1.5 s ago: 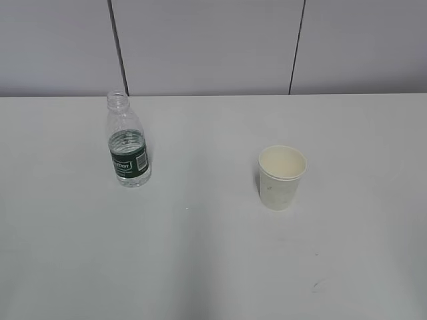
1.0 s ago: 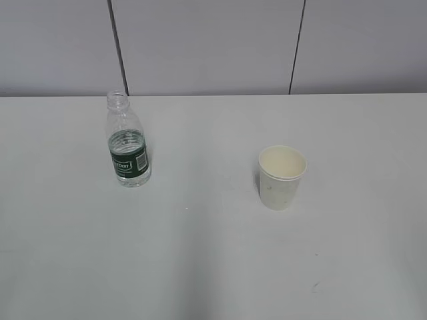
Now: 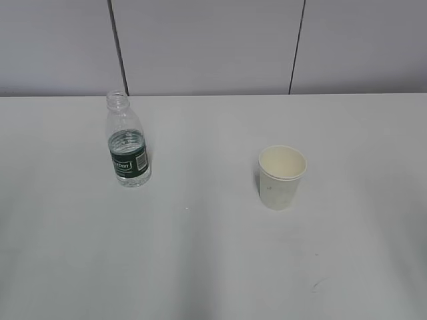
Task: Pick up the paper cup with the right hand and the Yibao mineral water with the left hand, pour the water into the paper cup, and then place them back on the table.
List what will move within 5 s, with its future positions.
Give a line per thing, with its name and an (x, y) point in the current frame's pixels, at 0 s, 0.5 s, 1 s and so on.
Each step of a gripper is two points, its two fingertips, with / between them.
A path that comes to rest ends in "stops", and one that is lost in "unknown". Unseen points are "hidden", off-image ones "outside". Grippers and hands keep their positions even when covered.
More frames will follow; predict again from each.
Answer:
robot's left gripper: outside outside outside outside outside/(14, 125) (10, 137)/(33, 141) (16, 139)/(38, 144) stops
robot's right gripper: outside outside outside (419, 153)/outside (353, 175)/(389, 163) (317, 205)/(346, 192) (315, 202)/(344, 188) (309, 193)/(342, 178) (289, 210)/(311, 195) (295, 204)/(316, 192) (294, 199)/(323, 185)

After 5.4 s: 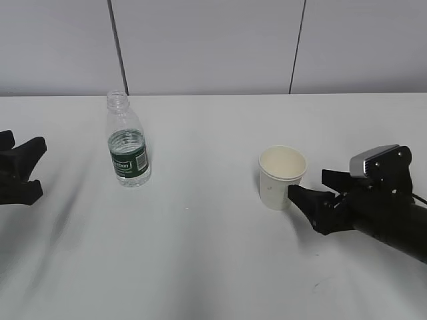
white paper cup: (281, 177) (281, 177) (278, 174) (275, 170) (272, 167) (272, 167) (272, 167) (272, 167) (272, 167) (272, 167) (268, 170)
robot's left gripper: (17, 139)/(39, 144) (17, 139)/(39, 144) (17, 139)/(39, 144) (17, 139)/(39, 144) (20, 143)/(42, 148) (35, 159)/(62, 167) (56, 153)/(86, 164) (98, 144)/(125, 155) (118, 133)/(143, 142) (125, 141)/(146, 148) (131, 143)/(147, 150)
robot's right gripper: (293, 192)/(322, 178) (286, 198)/(314, 184) (273, 193)/(299, 180) (257, 184)/(283, 171) (256, 180)/(279, 168) stops

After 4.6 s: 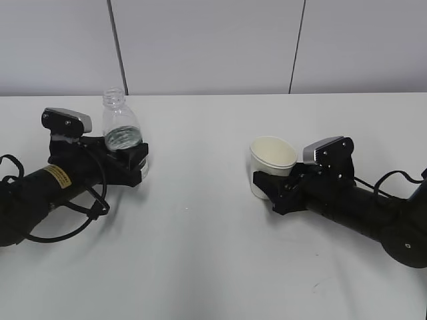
clear water bottle with green label: (124, 139) (130, 139) (135, 137) (137, 132) (134, 133) (125, 127) (122, 123) (118, 120) (116, 117) (114, 113) (112, 109)
white paper cup: (272, 167) (267, 171) (261, 175) (250, 179) (215, 181) (194, 180) (192, 180) (189, 180) stops
robot's left gripper: (127, 141)/(145, 148) (135, 145)/(151, 152) (142, 142)/(156, 152) (138, 135)/(151, 149) (129, 138)/(140, 155) (115, 124)/(124, 143) (114, 115)/(121, 136) (108, 111)/(112, 133) (104, 104)/(106, 127) (103, 100)/(103, 123) (101, 96)/(100, 119)
robot's right gripper: (258, 179)/(277, 169) (257, 180)/(276, 170) (247, 192)/(264, 179) (238, 193)/(254, 178) (206, 199)/(220, 181) (187, 193)/(201, 175) (183, 192)/(196, 175) stops

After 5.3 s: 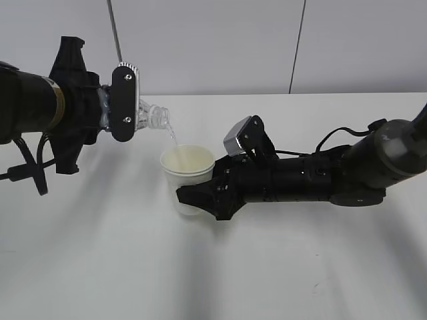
clear water bottle with green label: (111, 108) (111, 108) (110, 108) (109, 108) (109, 108) (109, 107) (109, 107) (111, 108) (119, 111) (118, 112) (120, 122)
robot's left gripper: (101, 95)/(100, 118) (101, 93)/(100, 116) (100, 91)/(98, 113) (100, 90)/(98, 113) (99, 88)/(96, 110) (98, 87)/(96, 110) (98, 86)/(96, 109) (98, 85)/(96, 108) (110, 92)/(108, 115) (109, 102)/(112, 125) (111, 119)/(123, 138)

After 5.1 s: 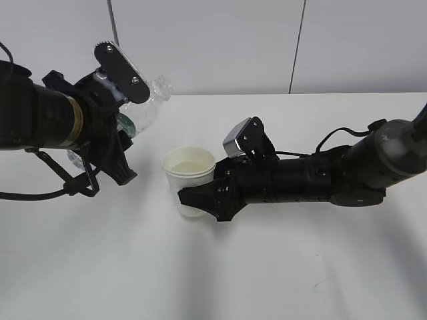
clear water bottle with green label: (120, 124) (116, 116) (107, 93) (107, 101) (106, 109) (108, 119) stops
white paper cup: (189, 182) (189, 182) (189, 182) (190, 180) (191, 177) (193, 173) (199, 162) (211, 148) (257, 127) (272, 126) (274, 130)
robot's left gripper: (113, 122)/(126, 139) (111, 121)/(128, 133) (109, 102)/(126, 110) (103, 97)/(117, 103) (111, 112)/(124, 116) (113, 124)/(127, 129) stops
robot's right gripper: (184, 196)/(197, 178) (183, 196)/(197, 178) (183, 196)/(197, 178) (184, 192)/(198, 175) (184, 190)/(198, 174) (184, 185)/(199, 170) (188, 169)/(205, 157) (200, 158)/(218, 148) (243, 137)/(262, 130) (258, 134)/(278, 127) (260, 138)/(280, 132)

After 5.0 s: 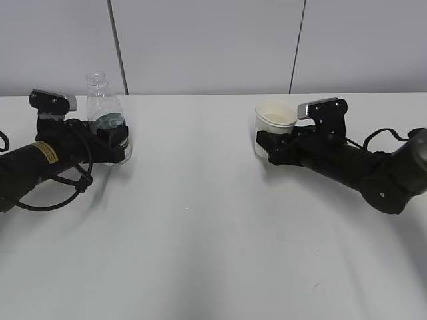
robot's left gripper: (113, 126)/(126, 130) (113, 126)/(126, 130) (113, 126)/(126, 130) (113, 126)/(126, 130) (113, 126)/(126, 130) (112, 125)/(126, 130) (112, 125)/(126, 129) (111, 125)/(124, 129) (109, 125)/(126, 129) (104, 114)/(127, 120) (96, 90)/(120, 97)
robot's right gripper: (260, 138)/(280, 132) (262, 144)/(282, 138) (262, 144)/(282, 138) (261, 145)/(282, 138) (260, 146)/(284, 138) (260, 150)/(285, 143) (265, 158)/(289, 152) (282, 160)/(308, 155) (301, 161)/(331, 155) (311, 145)/(342, 137) (317, 125)/(350, 117)

